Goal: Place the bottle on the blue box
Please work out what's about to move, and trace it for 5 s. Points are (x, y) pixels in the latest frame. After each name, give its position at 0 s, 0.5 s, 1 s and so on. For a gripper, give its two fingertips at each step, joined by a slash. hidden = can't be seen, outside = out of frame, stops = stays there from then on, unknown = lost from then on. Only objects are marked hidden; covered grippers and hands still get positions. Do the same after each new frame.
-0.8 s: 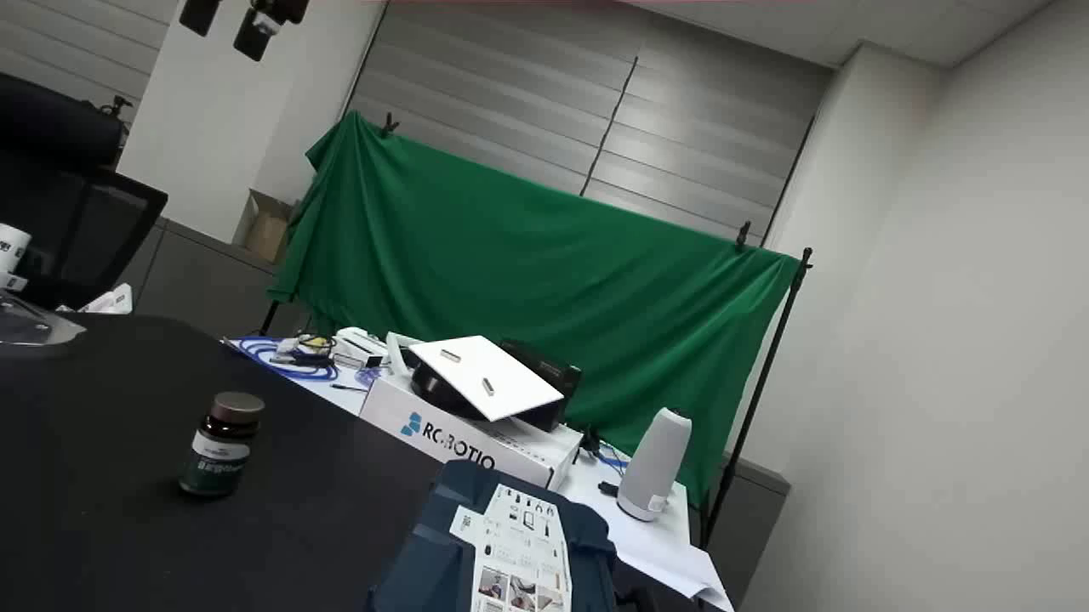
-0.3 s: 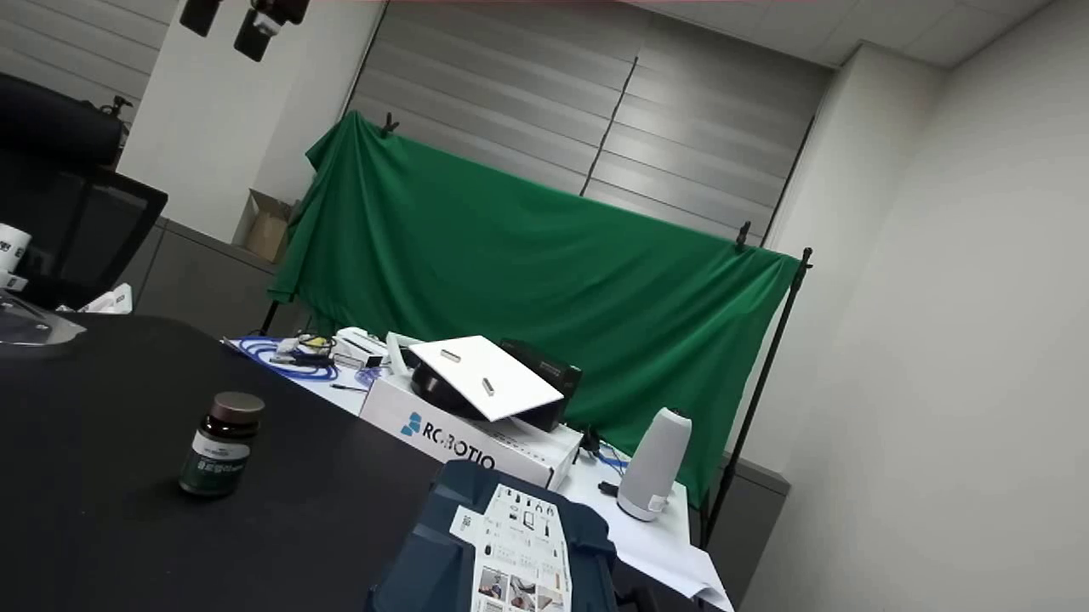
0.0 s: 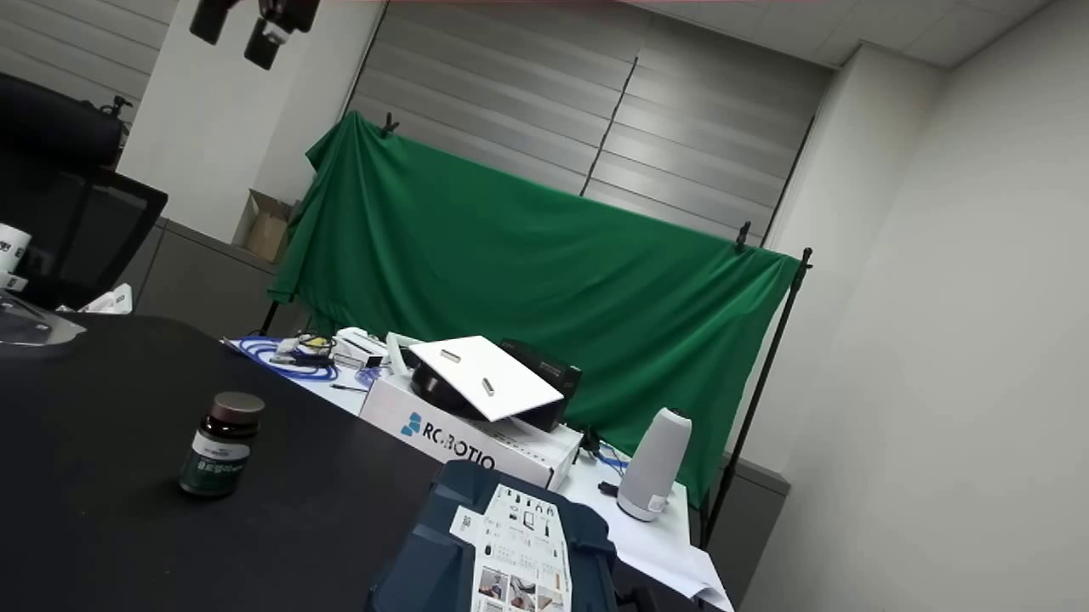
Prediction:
brown bottle with green label: (221, 445) (221, 445) (221, 445) (221, 445) (221, 445) (221, 445) (221, 445) (222, 447) (241, 440) (323, 398) (446, 369)
gripper: (258, 64)/(207, 40) (350, 180)/(308, 161) (351, 271)/(317, 250) (320, 312)/(287, 288) (287, 353)/(254, 326) (273, 387)/(240, 360) (266, 411)/(233, 383) (257, 424)/(233, 401) (258, 424)/(240, 405) (345, 366)/(327, 350) (474, 337)/(451, 322)

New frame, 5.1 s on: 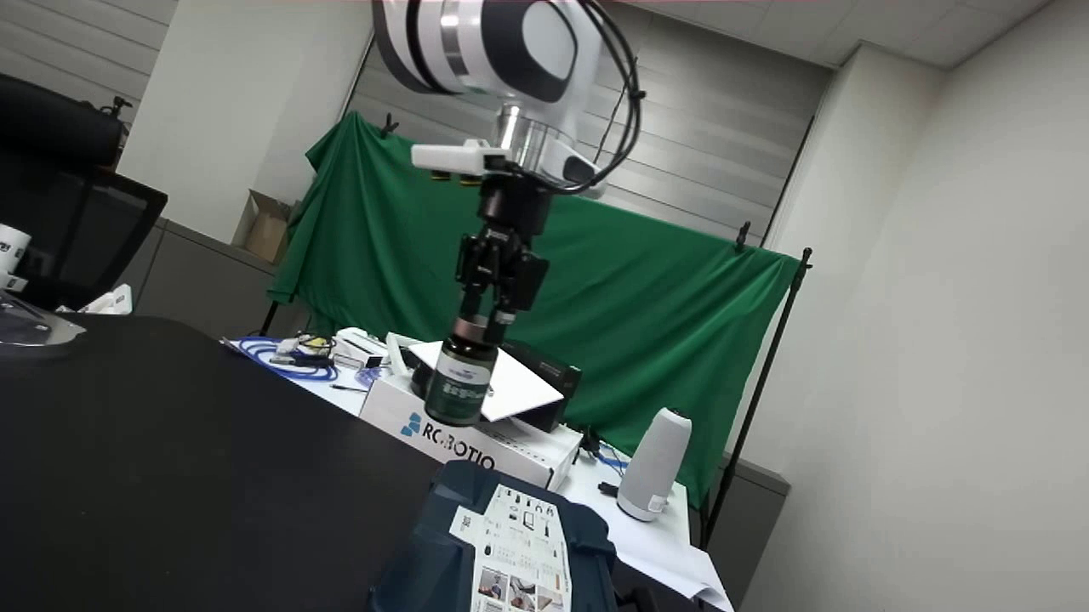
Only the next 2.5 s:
brown bottle with green label: (463, 372) (531, 431) (514, 501) (499, 523) (485, 545) (492, 550)
gripper: (492, 342)/(468, 326) (569, 399)/(538, 377) (550, 469)/(520, 441) (528, 510)/(500, 479) (521, 514)/(493, 483) (545, 461)/(500, 422)

